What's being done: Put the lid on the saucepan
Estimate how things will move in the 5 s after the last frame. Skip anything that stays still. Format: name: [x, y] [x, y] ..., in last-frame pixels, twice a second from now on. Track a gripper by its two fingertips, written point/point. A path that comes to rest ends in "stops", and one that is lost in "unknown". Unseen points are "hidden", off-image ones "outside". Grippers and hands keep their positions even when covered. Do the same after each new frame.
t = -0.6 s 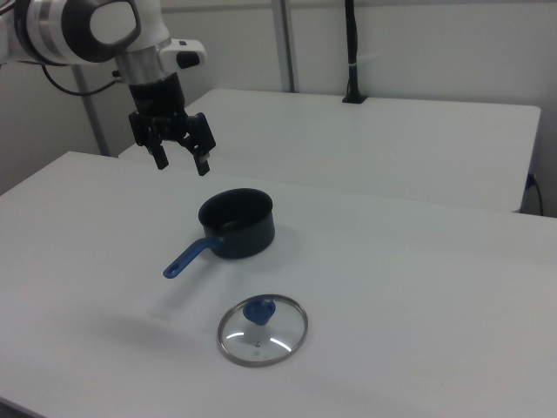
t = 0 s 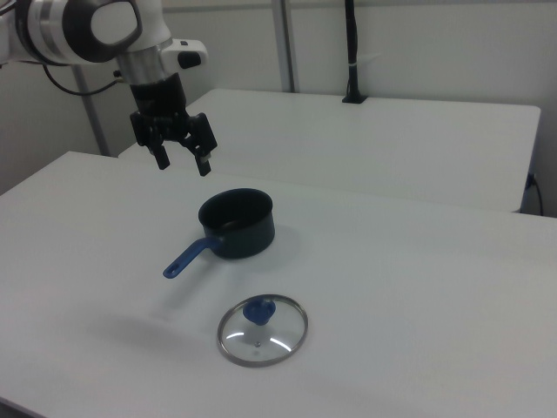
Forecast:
glass lid with blue knob: [263, 329] [263, 329] [263, 329] [263, 327] [262, 316] [258, 294] [241, 234] [230, 189] [234, 199] [235, 203] [234, 205]
gripper: [206, 174]/[169, 168] [234, 184]/[187, 186] [287, 265]/[243, 261] [286, 313]/[250, 300] [281, 321]/[249, 309] [281, 290]/[259, 281] [269, 192]/[251, 182] [236, 189]/[223, 179] [244, 201]/[232, 191] [242, 201]/[223, 188] [237, 158]/[220, 144]

